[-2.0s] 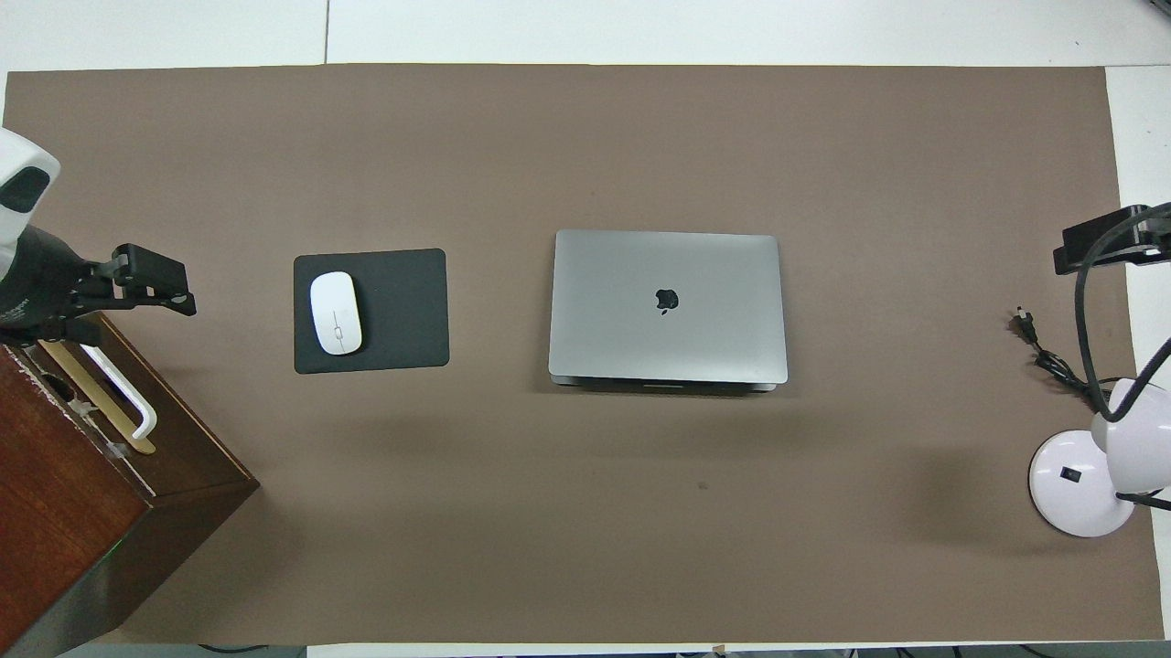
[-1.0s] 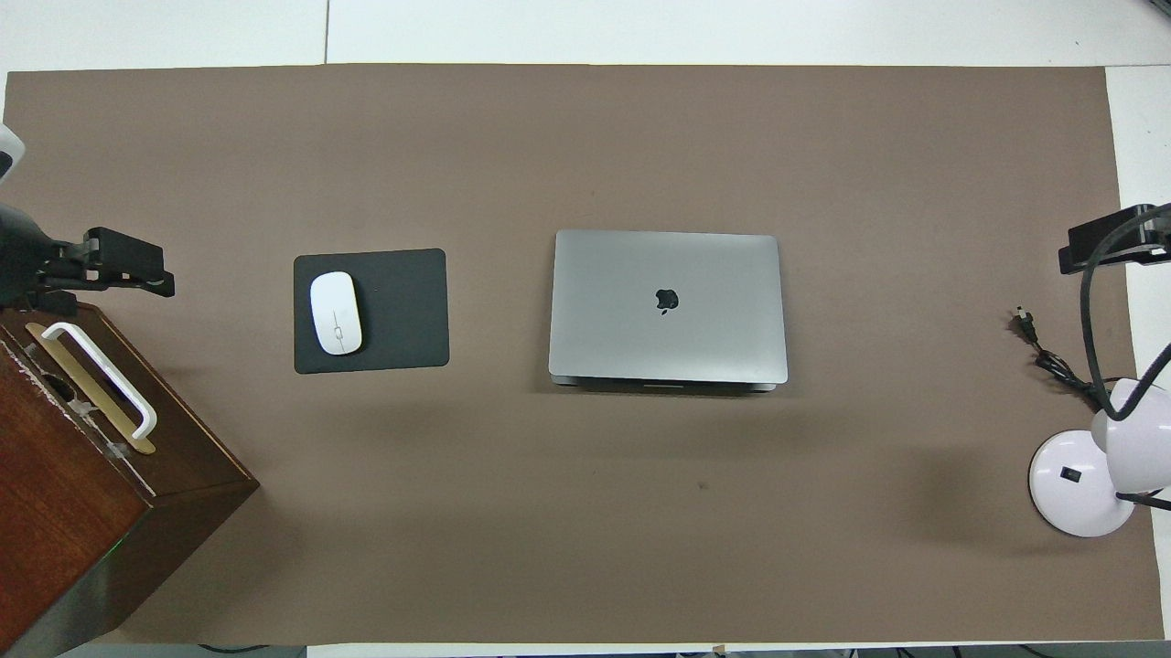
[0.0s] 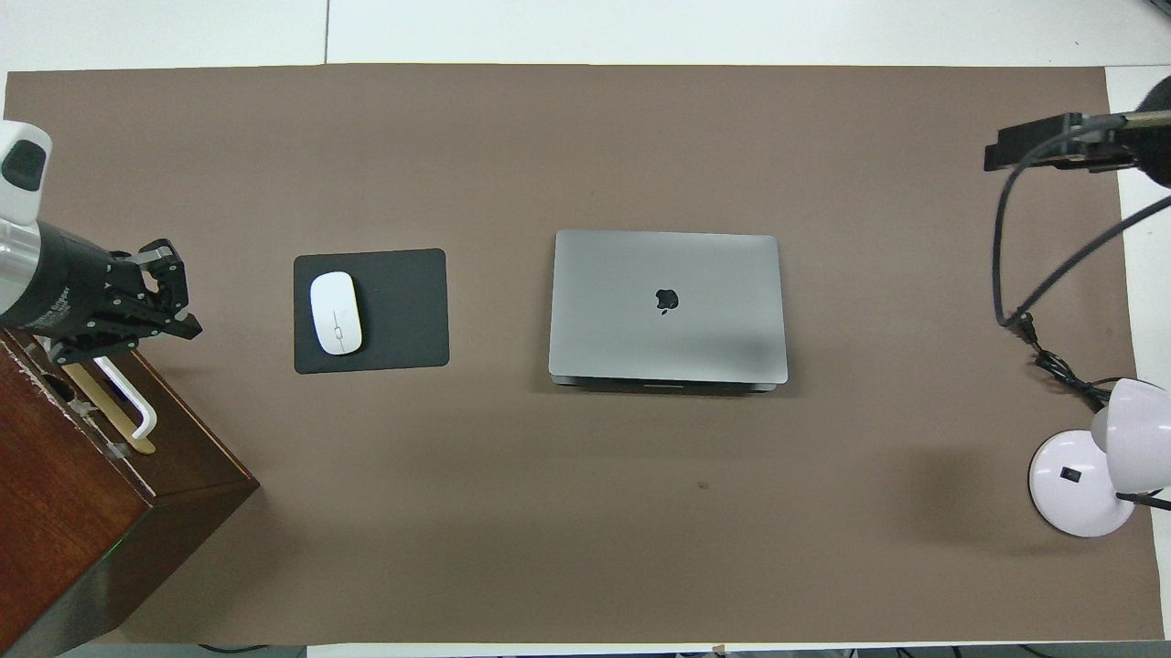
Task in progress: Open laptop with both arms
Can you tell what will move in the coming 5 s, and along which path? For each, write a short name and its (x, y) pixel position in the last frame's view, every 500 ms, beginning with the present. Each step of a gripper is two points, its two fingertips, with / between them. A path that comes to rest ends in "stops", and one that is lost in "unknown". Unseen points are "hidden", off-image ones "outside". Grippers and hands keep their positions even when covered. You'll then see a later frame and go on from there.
robot's left gripper: (195, 328)/(194, 328) (266, 350)/(266, 351) (303, 354)/(303, 355) (335, 377)/(336, 378) (385, 384)/(385, 384) (460, 383)/(460, 384) (499, 395)/(499, 395) (540, 384)/(540, 384) (554, 386)/(554, 387) (561, 376)/(562, 377) (566, 367)/(566, 368)
robot's right gripper: (1086, 155)/(987, 153) (905, 147)/(831, 121) (801, 196)/(744, 155) (751, 273)/(703, 231) (690, 350)/(646, 308) (681, 410)/(648, 362) (697, 438)/(669, 387) (710, 436)/(681, 386) (730, 430)/(696, 387) (753, 416)/(724, 370) (756, 414)/(732, 364)

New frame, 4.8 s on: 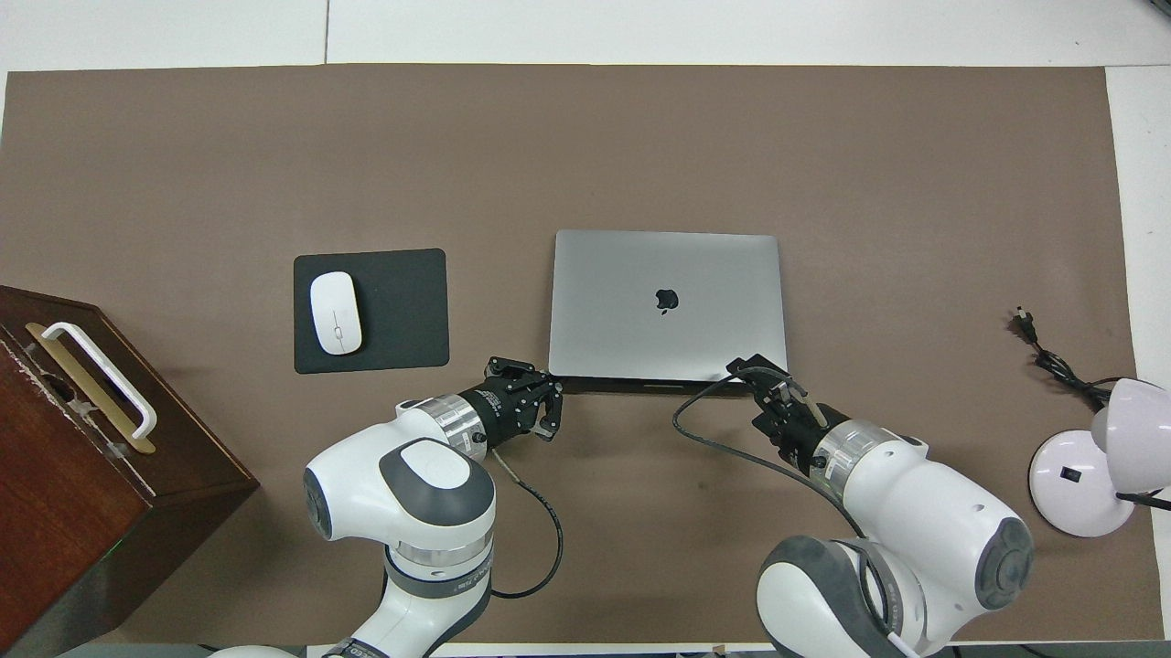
robot's right gripper: (756, 415)/(732, 365) (754, 403)/(730, 353) (749, 397)/(725, 347) (745, 398)/(721, 347) (738, 378)/(713, 327) (734, 367)/(708, 315) (727, 352)/(704, 298) (716, 336)/(691, 282) (709, 300)/(684, 242) (711, 269)/(686, 207) (727, 249)/(702, 184)

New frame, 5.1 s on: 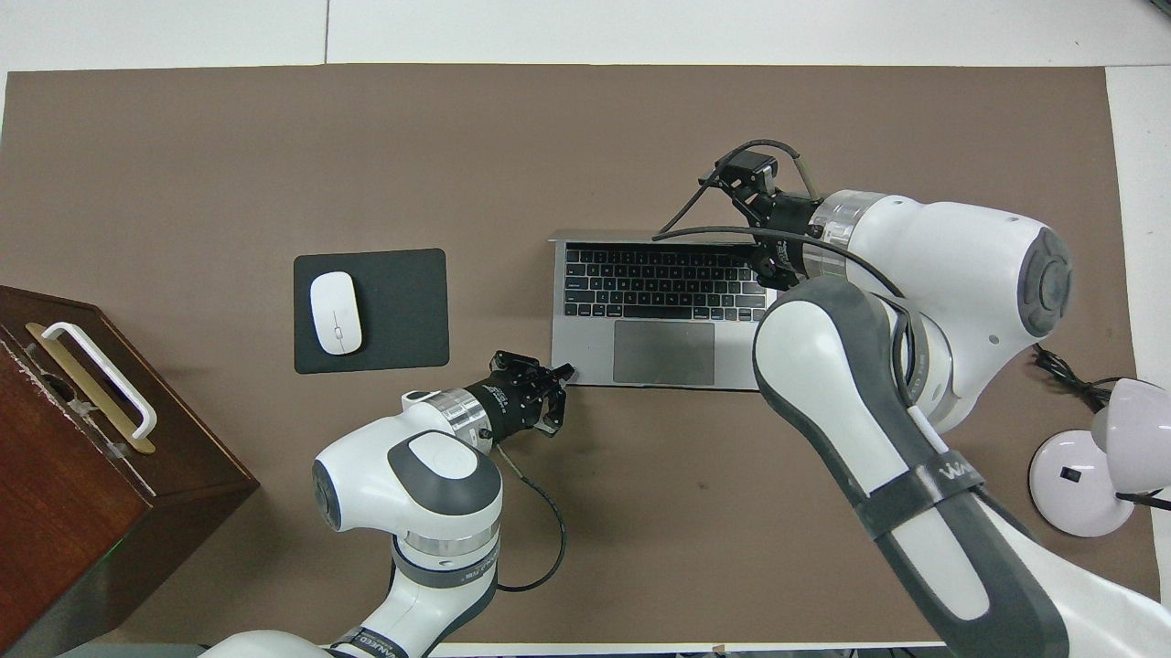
silver laptop: (668, 309) (670, 295) (672, 280) stops
robot's left gripper: (568, 366)/(568, 367) (568, 366)/(568, 367) (568, 366)/(568, 367) (568, 366)/(568, 367) (568, 366)/(568, 367) (568, 366)/(568, 367) (568, 366)/(568, 366) (547, 334)/(548, 335) (497, 284)/(497, 284) (459, 233)/(459, 233) (415, 237)/(415, 238)
robot's right gripper: (731, 245)/(706, 180) (766, 217)/(735, 154) (782, 196)/(750, 135) (799, 183)/(768, 123) (789, 187)/(756, 128) (725, 224)/(692, 163) (710, 227)/(680, 161) (726, 223)/(692, 156) (775, 226)/(727, 164) (909, 234)/(843, 178) (1030, 227)/(953, 188)

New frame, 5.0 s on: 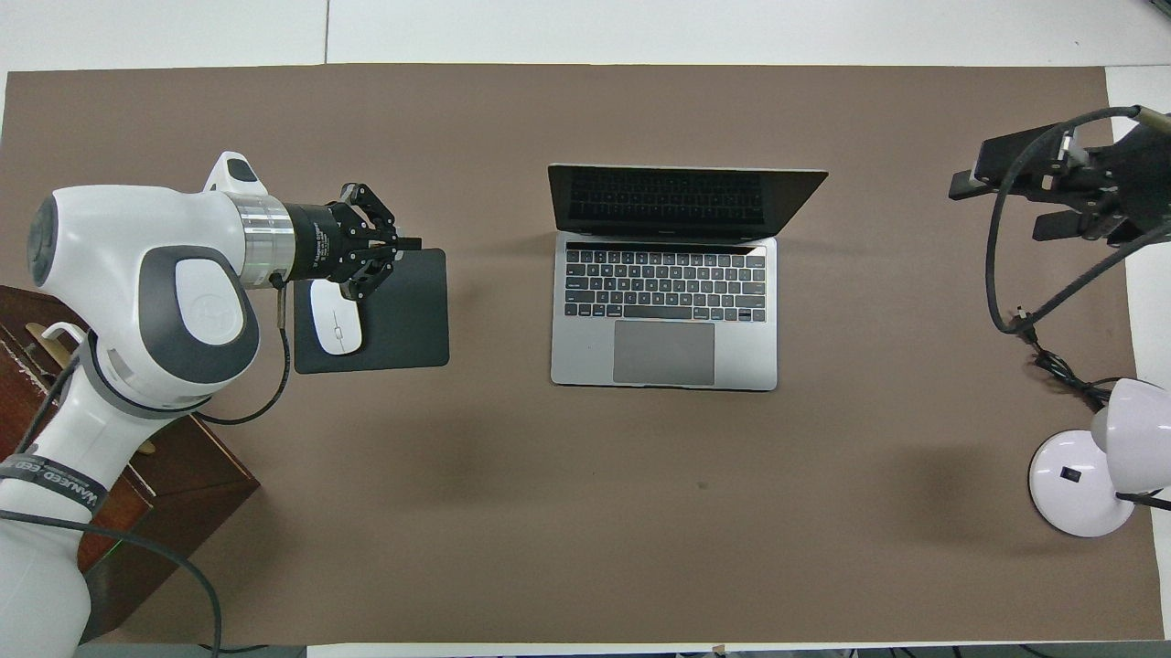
robot's left gripper: (412, 241)/(412, 241) (344, 285)/(344, 286) (248, 347)/(228, 361) (156, 399)/(122, 413) (120, 437)/(13, 483) (133, 406)/(34, 450) (153, 332)/(60, 373) (183, 319)/(95, 356) (190, 313)/(100, 345) (169, 295)/(75, 323) (163, 288)/(68, 316)
robot's right gripper: (1036, 225)/(958, 188) (1105, 215)/(1009, 201) (1161, 294)/(1054, 293) (1150, 288)/(1045, 288) (1160, 288)/(1054, 287) (1157, 290)/(1052, 288) (1164, 290)/(1059, 287) (1154, 290)/(1050, 288) stops

